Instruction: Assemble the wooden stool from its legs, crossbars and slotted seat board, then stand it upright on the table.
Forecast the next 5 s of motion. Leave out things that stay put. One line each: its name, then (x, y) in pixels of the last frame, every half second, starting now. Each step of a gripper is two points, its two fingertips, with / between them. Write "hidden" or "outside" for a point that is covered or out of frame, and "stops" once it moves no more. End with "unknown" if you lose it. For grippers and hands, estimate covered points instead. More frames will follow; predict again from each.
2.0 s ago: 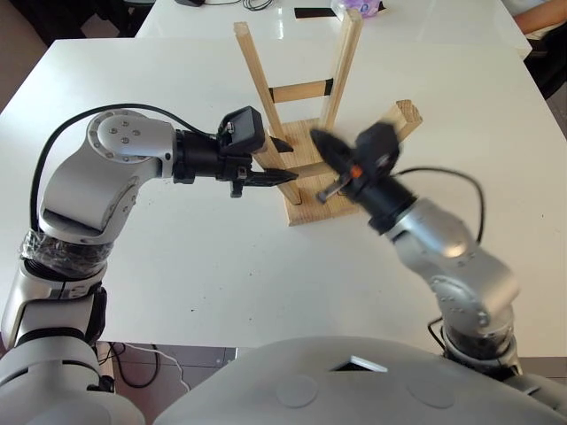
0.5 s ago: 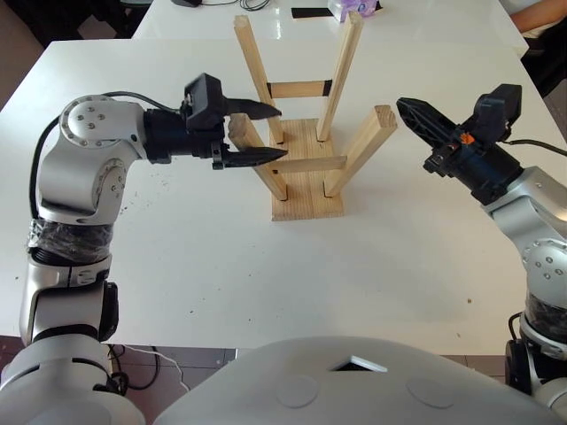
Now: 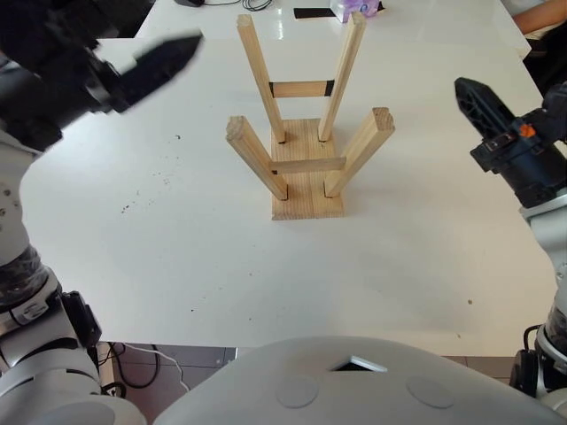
wooden stool: (307, 136) (307, 137) (304, 137) (305, 136) (306, 135) (306, 135) (306, 135) (306, 135) (304, 133) (307, 133) (296, 145)
left gripper: (202, 35)/(199, 42) (152, 148)/(168, 145) (227, 131)/(232, 132) (230, 139)/(235, 140) (234, 147)/(239, 147) (226, 30)/(233, 30) (215, 0)/(223, 0) (265, 42)/(268, 44) (71, 0)/(80, 0) (260, 217)/(262, 220) (278, 209)/(279, 212)
right gripper: (460, 78)/(455, 81) (439, 116)/(434, 118) (385, 115)/(381, 118) (383, 125)/(379, 128) (381, 135)/(377, 138) (387, 27)/(380, 28) (414, 0)/(406, 0) (341, 46)/(337, 49) (485, 0)/(479, 0) (359, 153)/(359, 157) (318, 185)/(318, 189)

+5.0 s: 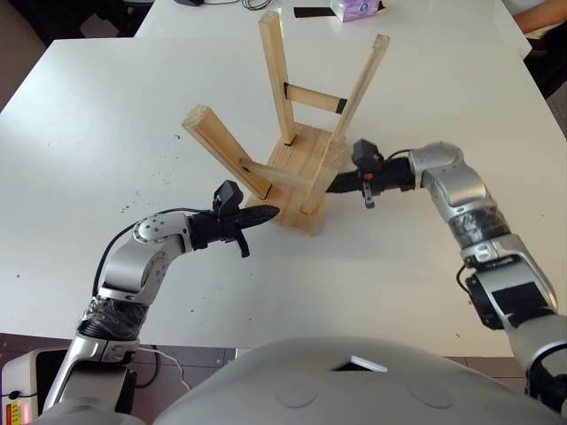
wooden stool: (296, 145) (299, 150) (302, 156) (314, 164) (311, 162) (314, 162) (315, 163) (315, 166) (313, 170) (313, 175) (312, 181)
left gripper: (278, 209)/(279, 212) (280, 209)/(281, 212) (281, 210)/(282, 212) (260, 185)/(262, 188) (219, 170)/(221, 173) (245, 222)/(247, 225) (248, 217)/(249, 219) (248, 221)/(249, 223) (246, 224)/(247, 227) (235, 218)/(236, 221) (224, 212)/(225, 215)
right gripper: (318, 185)/(318, 189) (313, 188)/(313, 192) (308, 191)/(308, 195) (310, 227)/(309, 230) (362, 234)/(361, 237) (379, 197)/(378, 200) (375, 206)/(374, 209) (377, 215)/(376, 218) (379, 216)/(378, 220) (389, 216)/(388, 220) (398, 215)/(397, 220)

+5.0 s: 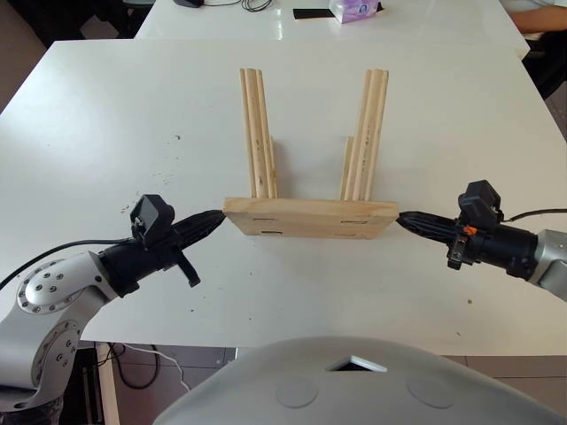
wooden stool: (312, 181) (313, 178) (314, 174) (315, 173) (318, 171) (319, 170) (325, 167) (314, 125) (312, 84) (318, 71) (320, 64)
left gripper: (224, 212)/(225, 215) (228, 212)/(230, 222) (231, 212)/(236, 228) (240, 201)/(248, 229) (252, 191)/(261, 222) (257, 198)/(265, 223) (256, 209)/(264, 228) (232, 161)/(237, 161) (230, 88)/(232, 75) (220, 72)/(221, 56) (189, 87)/(187, 67)
right gripper: (398, 215)/(397, 220) (396, 219)/(395, 229) (394, 222)/(392, 239) (386, 214)/(382, 240) (372, 203)/(366, 232) (371, 206)/(363, 228) (393, 210)/(385, 225) (397, 168)/(391, 167) (399, 94)/(397, 80) (415, 65)/(415, 48) (433, 68)/(432, 48)

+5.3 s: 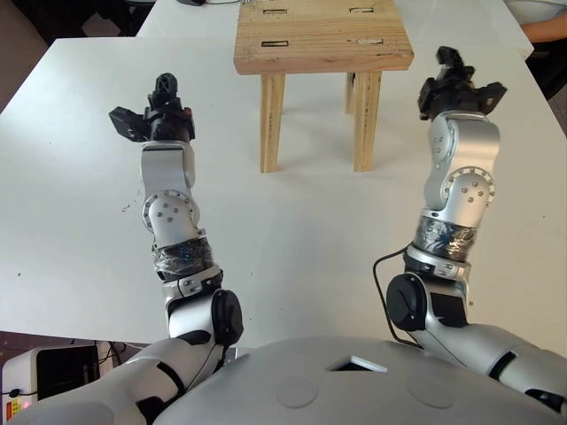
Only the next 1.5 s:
left gripper: (171, 96)/(167, 74) (116, 93)/(139, 63) (103, 80)/(136, 51) (100, 65)/(139, 39)
right gripper: (443, 69)/(443, 48) (493, 73)/(467, 52) (510, 64)/(479, 43) (519, 52)/(489, 30)

